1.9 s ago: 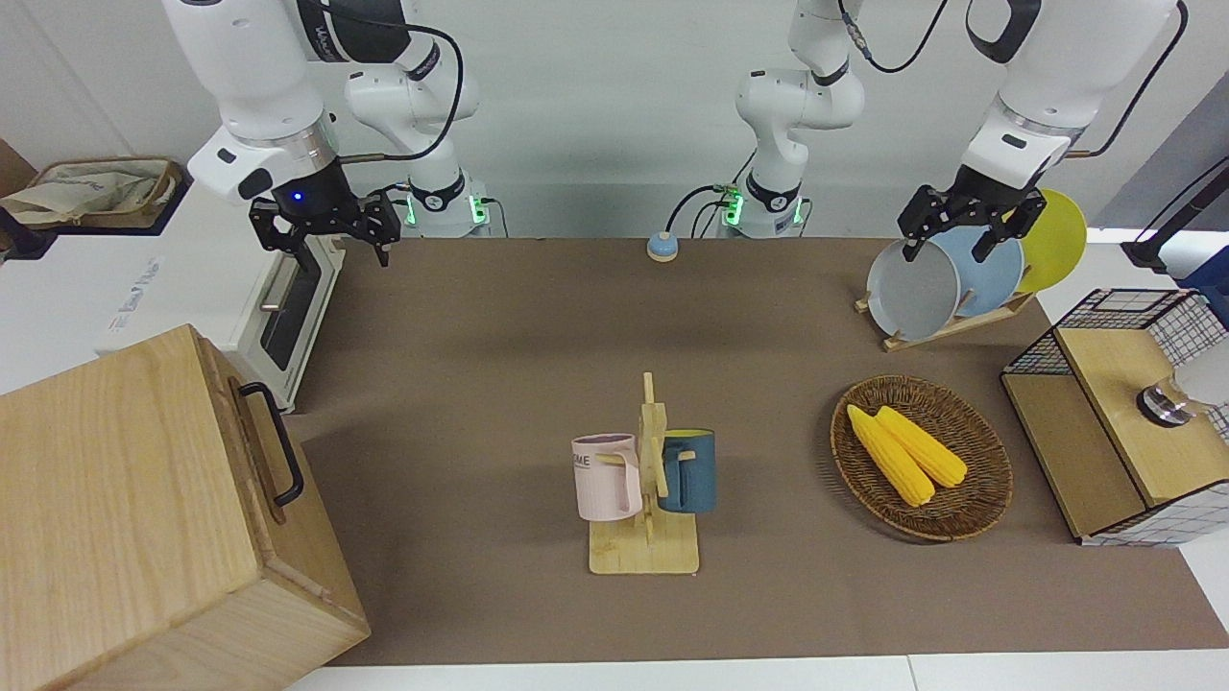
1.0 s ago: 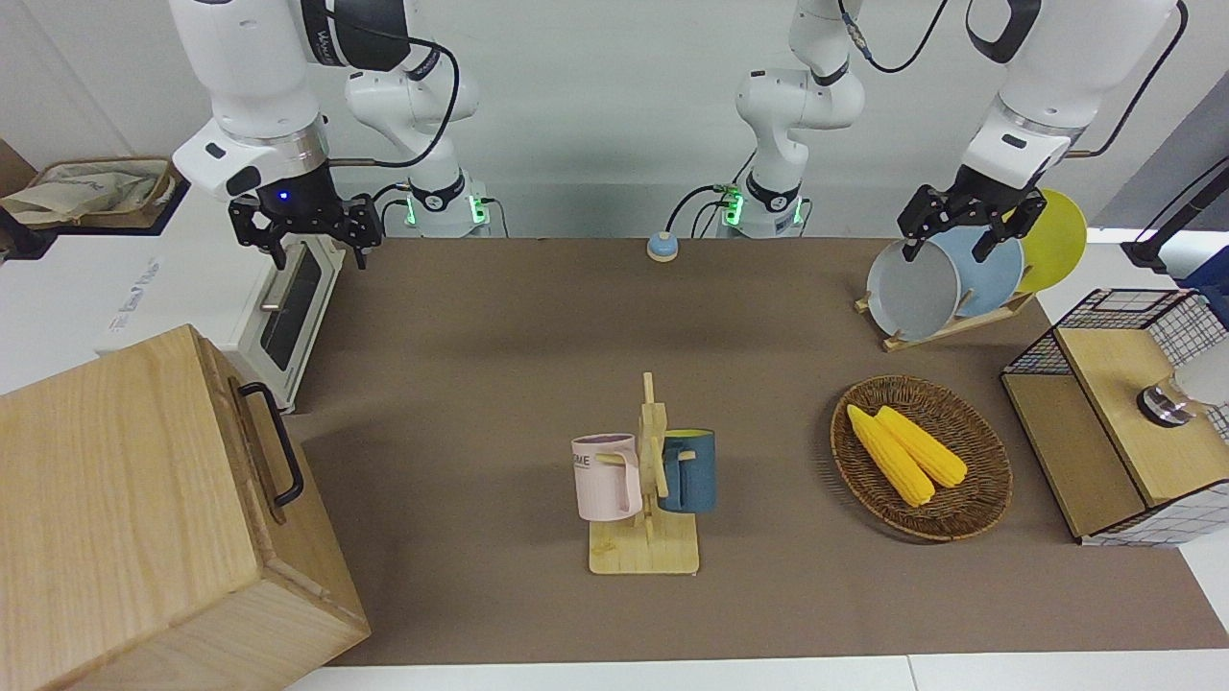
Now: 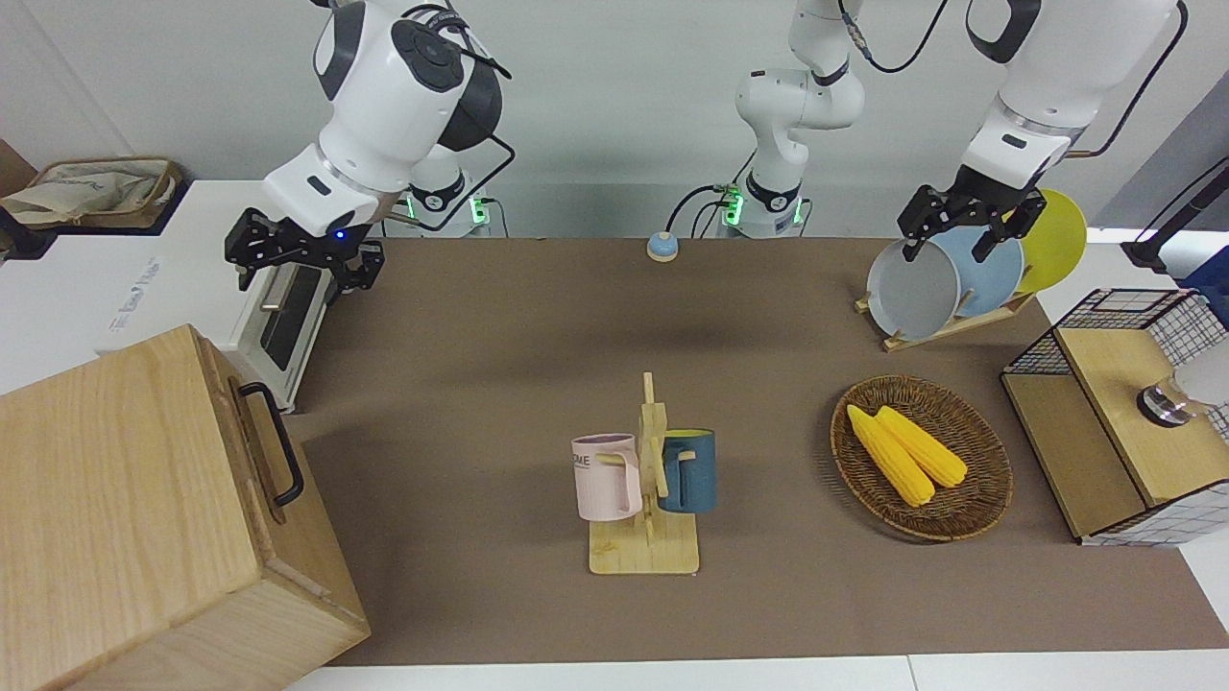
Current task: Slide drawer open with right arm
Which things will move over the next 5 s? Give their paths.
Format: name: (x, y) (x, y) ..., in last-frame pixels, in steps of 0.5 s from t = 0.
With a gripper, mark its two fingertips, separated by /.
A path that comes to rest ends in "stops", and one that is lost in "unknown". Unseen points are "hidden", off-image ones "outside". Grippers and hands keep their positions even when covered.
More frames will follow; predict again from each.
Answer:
wooden drawer with black handle: (157, 513) (157, 513) (157, 513) (157, 513) (157, 513) (157, 513) (157, 513) (162, 511) (186, 500) (233, 478) (277, 458)
robot's right gripper: (245, 285)/(324, 299) (259, 316)/(328, 333) (268, 357)/(327, 377) (285, 396)/(329, 421) (278, 411)/(317, 441) (269, 413)/(305, 446) (257, 424)/(284, 449) (265, 438)/(272, 444) (289, 427)/(295, 433) (350, 399)/(355, 405) (398, 378)/(402, 385)

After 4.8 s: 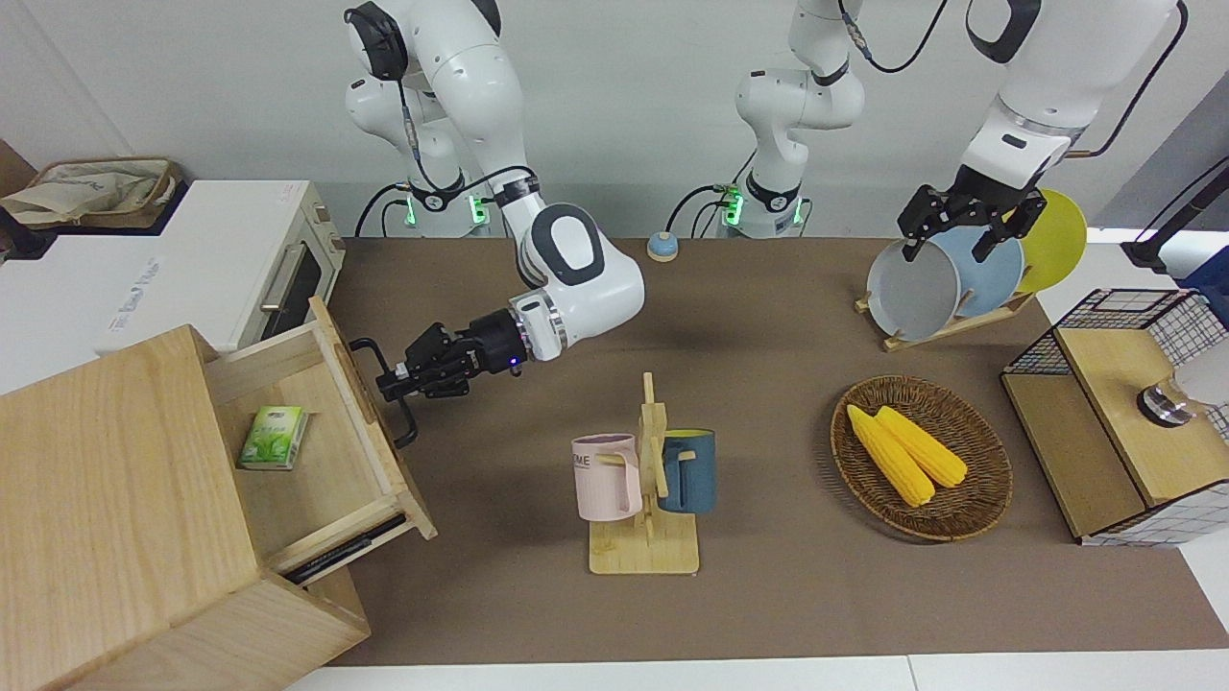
wooden drawer with black handle: (261, 464) (300, 448) (338, 432) (348, 427) (358, 423) stops
small green packet: (273, 438) (315, 418) (357, 399) (368, 395) (379, 390) stops
robot's right gripper: (379, 387)/(383, 393) (426, 365)/(429, 372) (462, 350)/(464, 357) (484, 341)/(486, 348) (485, 341)/(487, 348) (485, 341)/(487, 348) (485, 341)/(487, 348) (485, 341)/(487, 348) (485, 341)/(487, 348) (485, 341)/(487, 348) (513, 327)/(518, 345)

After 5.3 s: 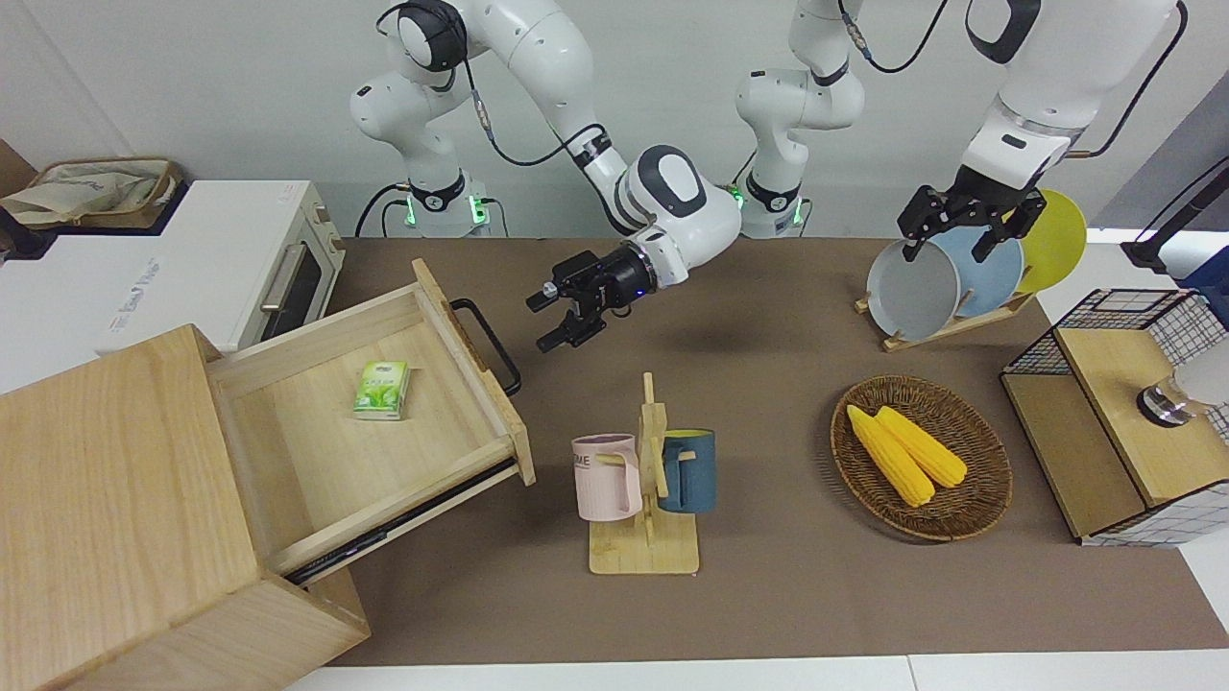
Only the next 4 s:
robot's right gripper: (530, 308)/(538, 345) (525, 303)/(541, 340) (507, 267)/(544, 299) (454, 241)/(515, 263) (383, 233)/(456, 240) (323, 244)/(397, 238) (291, 272)/(363, 266) (266, 281)/(338, 280) (274, 285)/(344, 281)

